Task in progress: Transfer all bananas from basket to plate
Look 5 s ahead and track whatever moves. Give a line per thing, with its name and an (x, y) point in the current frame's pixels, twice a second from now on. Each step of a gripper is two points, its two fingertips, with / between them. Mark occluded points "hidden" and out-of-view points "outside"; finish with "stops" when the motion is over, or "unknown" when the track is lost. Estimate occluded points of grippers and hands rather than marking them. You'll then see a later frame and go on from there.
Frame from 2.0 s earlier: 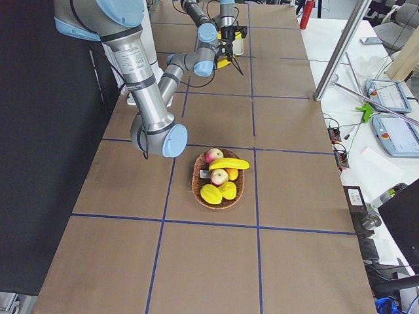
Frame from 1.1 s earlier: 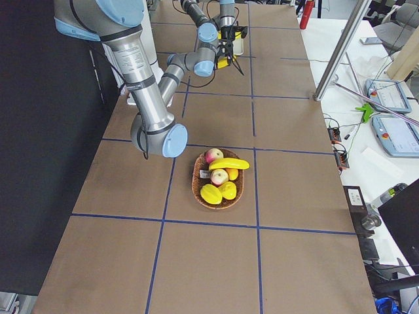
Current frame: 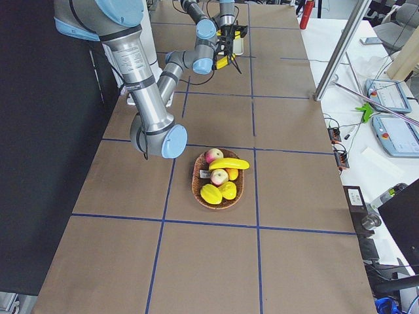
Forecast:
yellow banana: (222, 62) (227, 59) (230, 54) (229, 48) stops
robot's left gripper: (229, 65)/(230, 63) (234, 62)/(236, 61) (241, 55)/(243, 54) (241, 37)/(243, 37) (233, 34)/(235, 34) (235, 35)/(236, 36) (237, 31)/(238, 33) (241, 25)/(243, 26) (244, 23)/(246, 24) stops
robot's right gripper: (214, 51)/(215, 67) (215, 48)/(215, 65) (220, 52)/(220, 69) (233, 67)/(232, 84) (236, 81)/(236, 99) (238, 86)/(237, 103) (239, 88)/(239, 106) (235, 108)/(236, 126) (230, 128)/(231, 145) (226, 146)/(227, 162) (224, 151)/(225, 166)

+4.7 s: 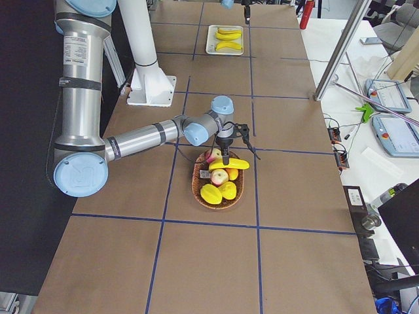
yellow banana: (229, 164) (229, 164) (231, 159) (236, 142) (240, 112) (240, 85) (234, 77) (228, 68) (226, 67) (229, 65) (233, 62)
robot's left gripper: (247, 24)/(248, 25) (247, 24)/(249, 25) (247, 24)/(249, 25) (250, 27)/(251, 27) (251, 40)/(254, 41) (250, 47)/(254, 47) (239, 54)/(246, 51) (232, 61)/(239, 56) (228, 67)/(234, 62) (228, 71)/(233, 67) (233, 70)/(235, 69)
robot's right gripper: (225, 149)/(226, 164) (223, 153)/(225, 167) (224, 158)/(225, 165) (229, 141)/(230, 148) (239, 104)/(239, 111) (233, 76)/(233, 83) (224, 67)/(224, 74) (219, 64)/(219, 71) (218, 63)/(219, 70) (218, 63)/(218, 70) (218, 60)/(219, 71)

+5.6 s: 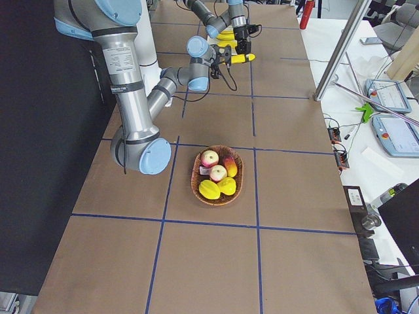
yellow banana: (239, 59) (234, 49) (229, 40) (226, 37) stops
robot's left gripper: (244, 63)/(247, 62) (242, 47)/(244, 48) (232, 39)/(233, 40) (228, 36)/(230, 38) (234, 29)/(238, 32) (246, 17)/(248, 21) outside/(249, 6) outside/(243, 1) outside stops
robot's right gripper: (219, 56)/(219, 74) (227, 68)/(227, 86) (232, 81)/(231, 99) (236, 87)/(234, 104) (238, 100)/(238, 117) (242, 122)/(245, 140) (238, 157)/(243, 178) (229, 181)/(232, 204) (228, 184)/(231, 208) (226, 194)/(228, 217) (224, 197)/(224, 220)

